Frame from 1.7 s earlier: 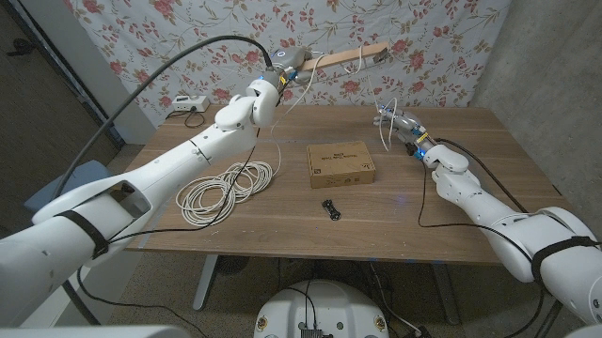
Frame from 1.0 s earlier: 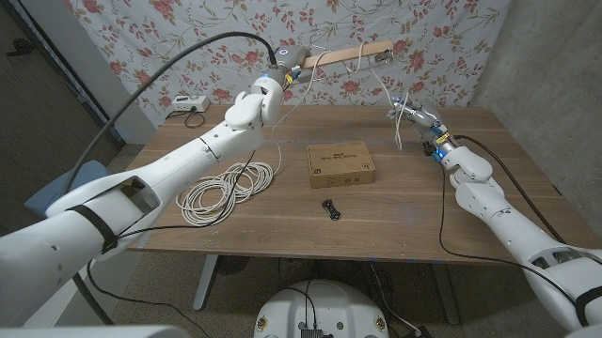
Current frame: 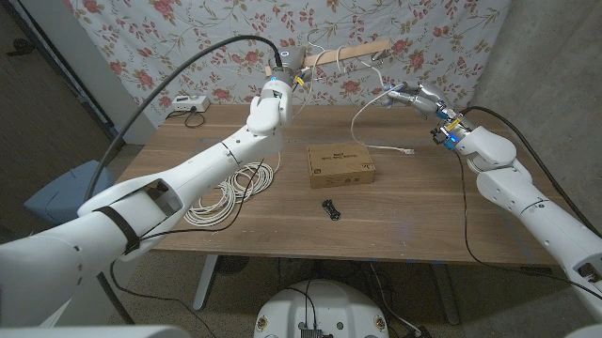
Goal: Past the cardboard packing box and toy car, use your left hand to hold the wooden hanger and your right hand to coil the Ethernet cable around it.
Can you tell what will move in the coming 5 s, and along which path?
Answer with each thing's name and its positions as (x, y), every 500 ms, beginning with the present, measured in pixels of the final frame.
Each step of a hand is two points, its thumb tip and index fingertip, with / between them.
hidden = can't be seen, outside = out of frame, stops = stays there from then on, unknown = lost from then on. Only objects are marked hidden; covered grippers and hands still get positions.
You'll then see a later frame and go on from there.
wooden hanger: (330, 60) (329, 64) (329, 70) (332, 79) (338, 83) (341, 84) (343, 86) (345, 89) stops
left robot hand: (299, 63)/(305, 54) (296, 67)/(302, 59) (296, 71)/(302, 63) (302, 77)/(308, 69) (308, 84)/(313, 75) (312, 90)/(316, 78) (314, 95)/(319, 81) (315, 99)/(320, 84) (317, 101)/(321, 86) (318, 103)/(323, 86) (322, 104)/(325, 88)
right robot hand: (388, 92)/(387, 87) (392, 85)/(391, 79) (392, 75)/(390, 69) (383, 60)/(382, 53) (375, 48)/(375, 41) (373, 42)/(373, 35) (372, 43)/(370, 36) (369, 52)/(366, 46) (364, 61)/(363, 53) (356, 65)/(364, 56) (356, 60)/(367, 54)

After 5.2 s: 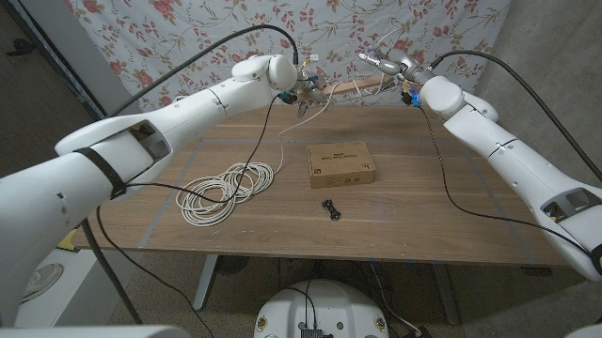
wooden hanger: (348, 89) (347, 92) (344, 97) (339, 105) (332, 117) (326, 129) (321, 138) (318, 142) (318, 151) stops
left robot hand: (324, 104)/(325, 89) (331, 111)/(326, 94) (331, 118)/(323, 101) (322, 126)/(315, 108) (313, 135)/(306, 119) (307, 145)/(297, 129) (299, 153)/(290, 136) (293, 156)/(282, 142) (289, 157)/(280, 142) (300, 146)/(290, 133) (314, 137)/(308, 114)
right robot hand: (359, 55)/(370, 49) (363, 54)/(376, 45) (366, 55)/(381, 48) (369, 62)/(382, 58) (367, 80)/(380, 77) (367, 94)/(381, 97) (368, 99)/(376, 105) (370, 103)/(375, 116) (369, 103)/(375, 117) (367, 100)/(372, 110) (365, 92)/(365, 98)

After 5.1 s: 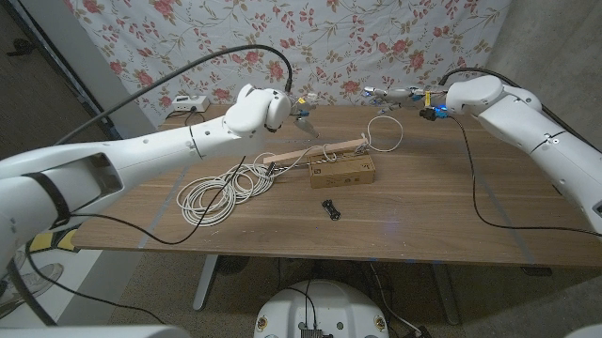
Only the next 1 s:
left robot hand: (317, 136)/(313, 108) (333, 113)/(328, 82) (323, 81)/(312, 60)
right robot hand: (364, 89)/(363, 94) (368, 74)/(361, 79) (379, 64)/(366, 69)

